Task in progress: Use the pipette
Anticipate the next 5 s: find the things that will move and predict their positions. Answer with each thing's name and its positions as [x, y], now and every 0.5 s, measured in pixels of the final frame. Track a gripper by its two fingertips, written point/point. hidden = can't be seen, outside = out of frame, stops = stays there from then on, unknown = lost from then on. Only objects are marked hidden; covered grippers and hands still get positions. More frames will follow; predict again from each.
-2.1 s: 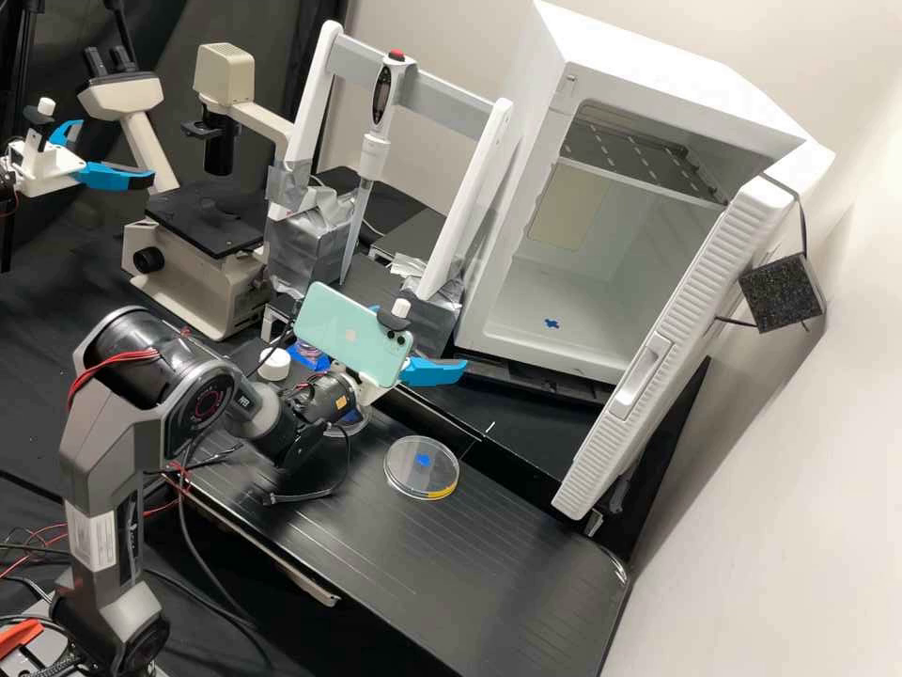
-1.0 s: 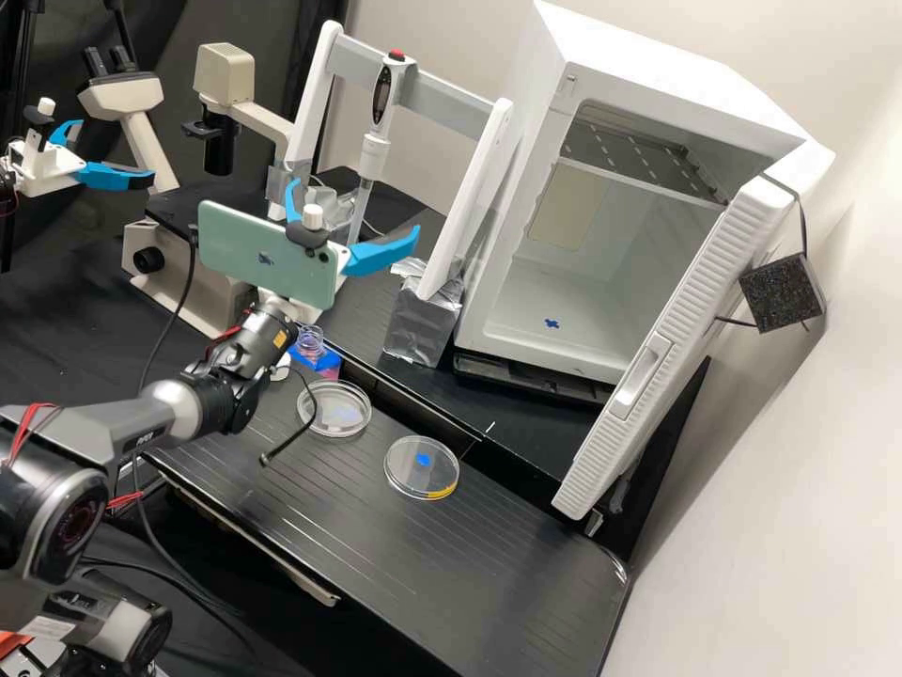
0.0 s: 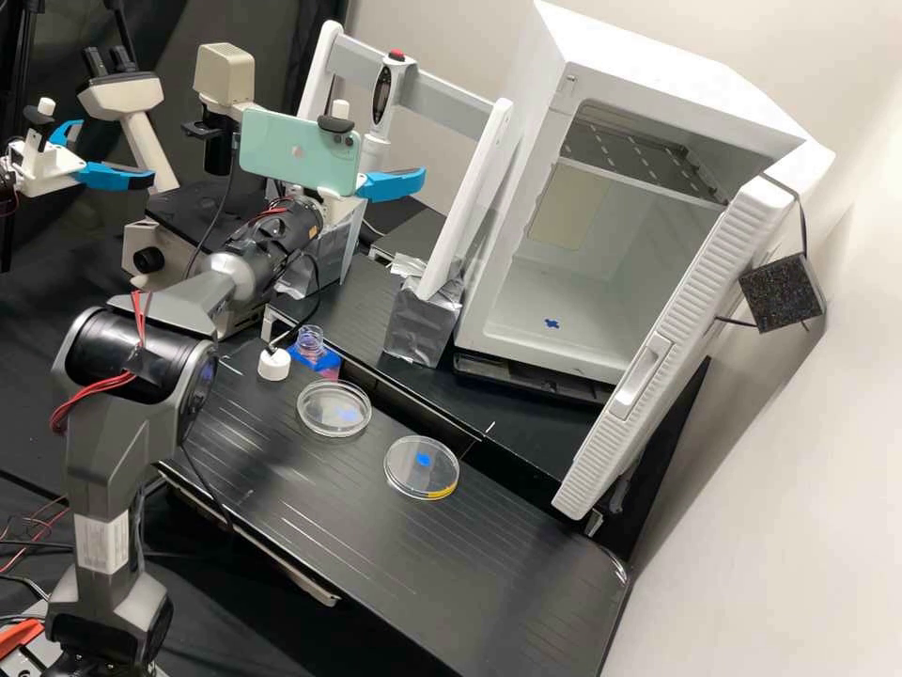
white pipette with red button: [375, 149] [375, 149] [375, 149] [375, 149] [377, 149] [380, 149] [379, 149] [375, 146] [382, 136] [392, 141] [380, 162]
right gripper: [330, 127]/[426, 172] [346, 118]/[440, 160] [357, 121]/[439, 159] [361, 125]/[432, 157] [363, 129]/[421, 150] [366, 132]/[411, 146] [366, 133]/[405, 144] [363, 129]/[400, 141] [372, 119]/[409, 133] [385, 122]/[420, 138] [372, 141]/[406, 160]

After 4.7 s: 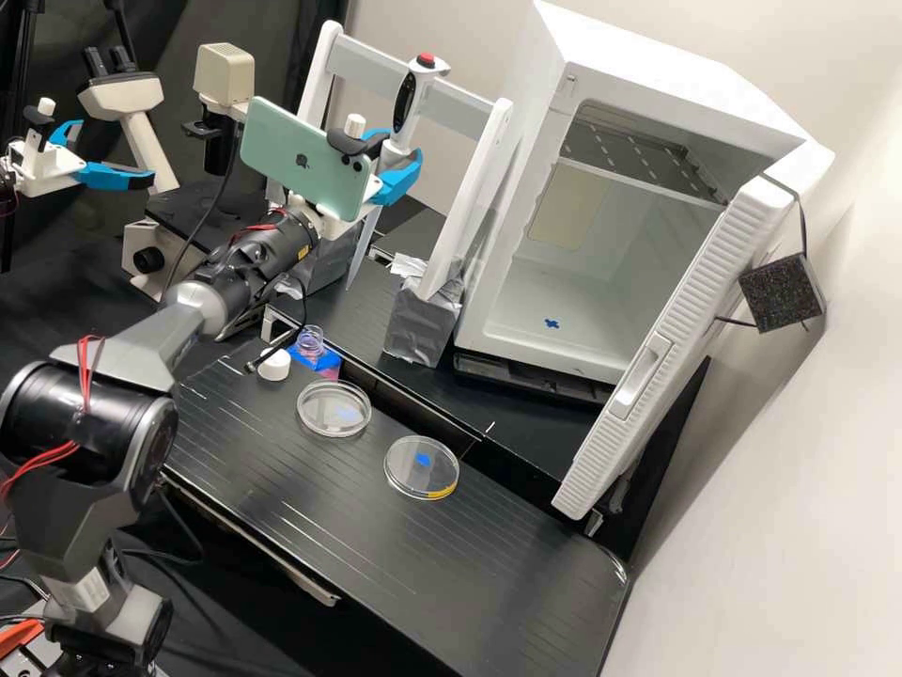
white pipette with red button: [393, 157] [369, 167] [350, 185] [334, 207] [331, 229] [329, 245] [330, 238] [332, 207] [342, 199] [359, 236] [340, 234]
right gripper: [386, 134]/[420, 152] [360, 147]/[395, 166] [340, 164]/[375, 181] [324, 184]/[359, 198] [321, 210]/[356, 225] [319, 227]/[354, 243] [320, 219]/[356, 236] [321, 186]/[359, 202] [330, 176]/[369, 193] [345, 210]/[386, 229] [326, 209]/[368, 227]

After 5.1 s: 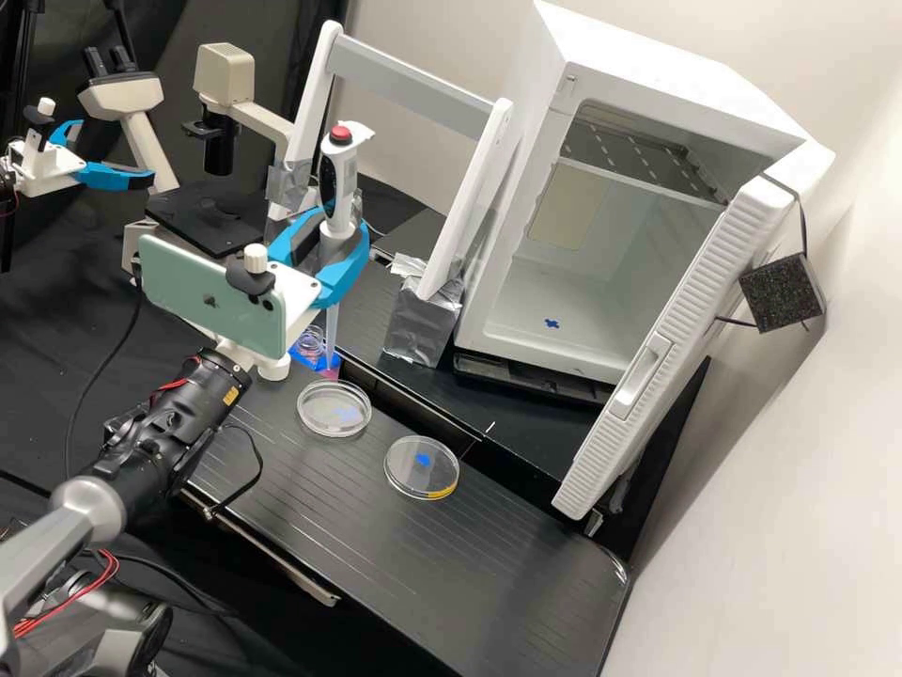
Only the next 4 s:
white pipette with red button: [337, 233] [338, 148] [353, 98] [371, 117] [376, 131] [380, 147] [383, 152] stops
right gripper: [323, 209]/[365, 226] [326, 133]/[366, 146] [343, 92]/[382, 103] [361, 109]/[397, 120] [366, 119]/[401, 131] [371, 133]/[407, 146] [362, 131]/[413, 152] [345, 147]/[419, 177] [326, 168]/[425, 207]

